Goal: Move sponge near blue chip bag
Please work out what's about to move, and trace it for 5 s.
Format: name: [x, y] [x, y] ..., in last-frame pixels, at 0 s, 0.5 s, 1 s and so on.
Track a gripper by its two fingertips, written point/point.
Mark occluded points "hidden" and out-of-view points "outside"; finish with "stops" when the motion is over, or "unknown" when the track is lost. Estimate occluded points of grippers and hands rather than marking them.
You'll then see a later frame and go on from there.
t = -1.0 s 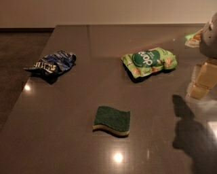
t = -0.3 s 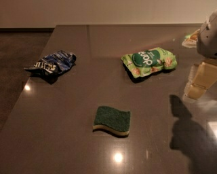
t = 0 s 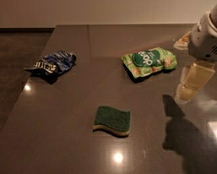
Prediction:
green and yellow sponge: [112, 121] [112, 121] [112, 121] [112, 121] [112, 121] [112, 121] [112, 121] [112, 121] [112, 118] [113, 115] [112, 102]
robot gripper: [180, 102]/[175, 46] [167, 108]/[162, 52] [156, 114]/[151, 58] [144, 123]/[137, 67] [133, 131]/[126, 74] [125, 136]/[119, 80] [121, 139]/[115, 85] [116, 141]/[111, 91] [114, 132]/[110, 103] [115, 127]/[111, 100] [113, 112]/[110, 89]

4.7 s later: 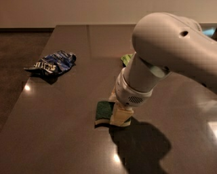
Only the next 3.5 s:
green and yellow sponge: [113, 114] [111, 96] [109, 78] [100, 69] [93, 66] [87, 66] [81, 68] [78, 70]
robot gripper: [115, 125]/[111, 100] [112, 106]/[110, 83] [109, 86]/[109, 67] [99, 76]/[101, 60] [91, 73]/[95, 57] [83, 73]/[88, 57] [77, 75]/[82, 60] [73, 77]/[79, 62]

